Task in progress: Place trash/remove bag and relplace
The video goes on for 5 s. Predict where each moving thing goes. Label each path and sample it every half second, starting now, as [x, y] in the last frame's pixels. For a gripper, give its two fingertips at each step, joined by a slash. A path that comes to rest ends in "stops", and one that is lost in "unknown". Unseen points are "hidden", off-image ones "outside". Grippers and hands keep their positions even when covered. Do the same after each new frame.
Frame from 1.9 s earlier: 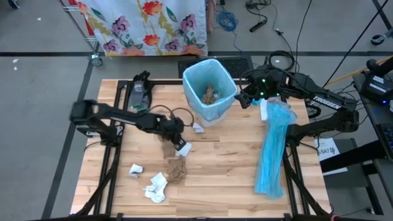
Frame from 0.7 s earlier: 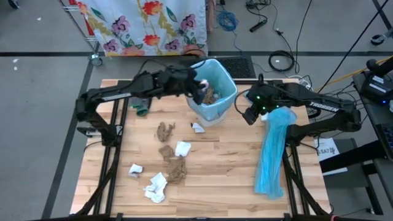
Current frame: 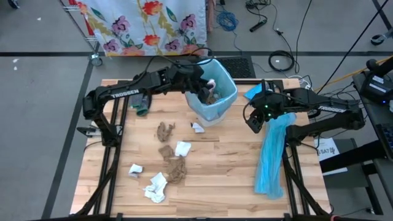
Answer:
white paper ball: [211, 85] [209, 82] [208, 80] [205, 85] [202, 91] [200, 94] [200, 94] [200, 94] [200, 94] [200, 94] hidden
twisted brown paper scrap: [165, 131] [165, 131] [165, 131] [165, 131] [165, 131] [165, 131] [165, 131] [165, 131] [176, 121] [187, 87] [206, 78]
robot's left gripper: [209, 83]/[213, 87] [207, 81]/[210, 84] [206, 78]/[209, 81] [204, 75]/[210, 80] [186, 80]/[193, 84] [169, 113]/[177, 118] [159, 130]/[167, 133] [164, 133]/[169, 134] [174, 128]/[174, 128] [181, 89]/[181, 89] [202, 75]/[204, 76]

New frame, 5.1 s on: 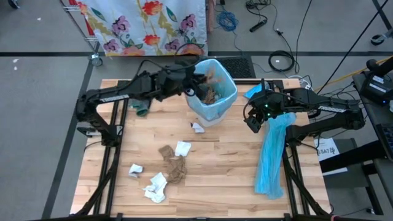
twisted brown paper scrap: [210, 78] [209, 91] [209, 96] [209, 96] [210, 95] [212, 93] stops
small white and black wrapper: [197, 128] [197, 128] [197, 128] [197, 128] [200, 129] [205, 130] [205, 131] stops
robot's left gripper: [204, 75]/[206, 77] [201, 80]/[206, 85] [180, 109]/[185, 114] [183, 126]/[187, 131] [188, 123]/[191, 129] [195, 122]/[198, 128] [200, 125]/[202, 132] [203, 126]/[204, 132] [203, 128]/[204, 131] [197, 131]/[197, 131] [201, 134]/[201, 135]

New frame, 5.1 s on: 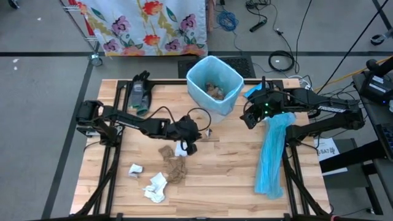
small white and black wrapper: [208, 132] [208, 132] [208, 132] [207, 132] hidden [206, 100] [211, 70] [211, 73] [208, 76] hidden hidden
robot's left gripper: [201, 135]/[202, 137] [202, 135]/[204, 140] [203, 134]/[204, 141] [205, 133]/[206, 138] [208, 134]/[208, 134] [205, 104]/[205, 104] [211, 70]/[212, 71] [212, 75]/[216, 79] [209, 79]/[213, 83] stops
robot's right gripper: [240, 117]/[245, 112] [240, 117]/[245, 112] [240, 117]/[245, 112] [241, 117]/[245, 112] [241, 118]/[245, 112] [241, 118]/[245, 112] [240, 118]/[245, 113] [241, 118]/[245, 113] [240, 118]/[245, 113] [240, 118]/[245, 114] [237, 128]/[241, 124]

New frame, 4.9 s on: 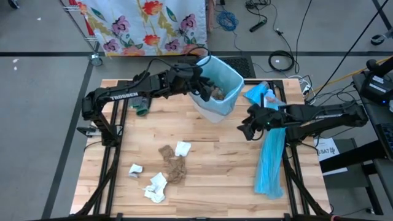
small crumpled white paper: [136, 170] [136, 170] [136, 170] hidden hidden hidden hidden [168, 149] [195, 99] [212, 82] [212, 77]
robot's left gripper: [210, 80]/[214, 83] [192, 100]/[196, 104] [169, 142]/[172, 145] [141, 167]/[143, 170] [135, 167]/[137, 175] [133, 167]/[134, 175] [138, 174]/[139, 175] [168, 147]/[168, 147] [196, 98]/[196, 98] [212, 82]/[212, 82] [212, 77]/[212, 77]

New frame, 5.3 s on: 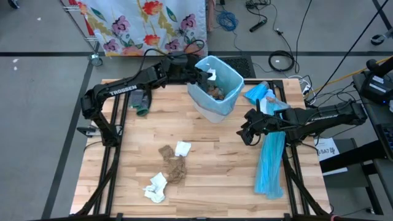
small crumpled white paper: [211, 74] [211, 73] [212, 75] [209, 93] stops
robot's left gripper: [211, 75]/[211, 75] [211, 74]/[211, 74] [213, 70]/[214, 70] [214, 72]/[218, 75] [190, 94]/[195, 98] [176, 135]/[181, 140] [178, 158]/[184, 162] [176, 171]/[182, 176] [177, 163]/[182, 168] [179, 161]/[183, 166] [191, 163]/[191, 163]

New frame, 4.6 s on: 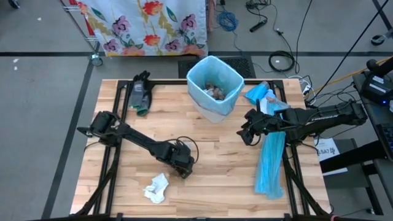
large crumpled brown paper: [176, 168] [181, 165] [200, 120] [209, 70] [216, 76] [219, 83] [218, 89] stops
robot's left gripper: [179, 163]/[183, 167] [192, 160]/[193, 160] [204, 111]/[204, 111] [210, 58]/[211, 59] [218, 63]/[223, 65] [216, 73]/[220, 75] [211, 73]/[216, 75] [187, 86]/[191, 89] [168, 112]/[173, 115] [157, 127]/[161, 130] [161, 139]/[165, 143]

